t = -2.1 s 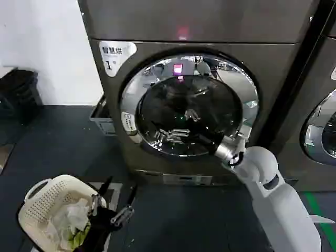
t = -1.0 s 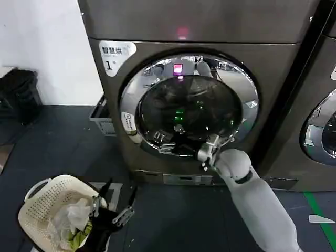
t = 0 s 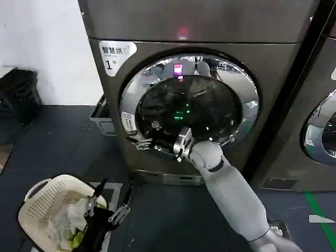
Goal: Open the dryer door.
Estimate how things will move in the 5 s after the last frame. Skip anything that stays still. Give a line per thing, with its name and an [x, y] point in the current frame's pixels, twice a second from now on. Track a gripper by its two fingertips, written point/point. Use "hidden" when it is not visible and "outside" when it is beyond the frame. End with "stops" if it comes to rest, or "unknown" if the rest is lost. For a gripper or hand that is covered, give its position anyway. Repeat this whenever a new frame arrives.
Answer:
round chrome-rimmed dryer door: [189, 107] [188, 109] [187, 113] [187, 120] [191, 129] [195, 137] [198, 145] [207, 152] [239, 171] [270, 177] [286, 176]
left gripper: [106, 178]/[132, 184] [101, 176]/[125, 182] [79, 169]/[103, 172] [71, 151]/[93, 154] [89, 140]/[109, 144] [107, 128]/[124, 135] [128, 123]/[143, 133] [160, 142]/[174, 159] [182, 158]/[197, 178] [206, 167]/[220, 191] [230, 170]/[244, 195]
right gripper: [134, 118]/[125, 138] [132, 122]/[121, 145] [133, 133]/[126, 161] [138, 148]/[140, 180] [147, 165]/[151, 198] [157, 183]/[163, 216] [173, 193]/[180, 226] [221, 173]/[221, 199] [280, 151]/[266, 170] outside outside

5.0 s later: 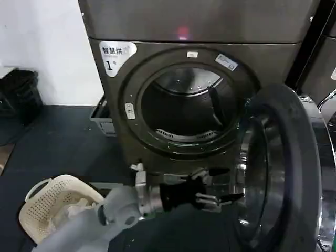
round chrome-rimmed dryer door: [286, 176] [293, 175] [302, 172] [310, 166] [315, 159] [317, 152] [317, 147] [316, 144] stops
left gripper: [230, 170]/[244, 195] [251, 169]/[267, 194] [270, 164]/[284, 188] [282, 157]/[298, 180] [294, 149]/[311, 170] [299, 144]/[317, 165] [300, 139]/[318, 159] [298, 134]/[317, 153] [278, 128]/[295, 151] [233, 142]/[246, 163] [173, 167]/[181, 189]

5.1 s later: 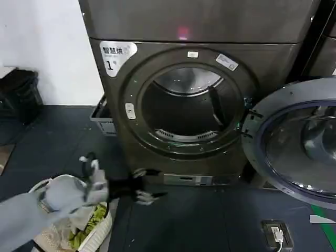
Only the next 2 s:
left gripper: [161, 172]/[168, 194] [112, 189]/[112, 209] [77, 195]/[75, 217] [59, 197]/[56, 220] [54, 198]/[50, 220]

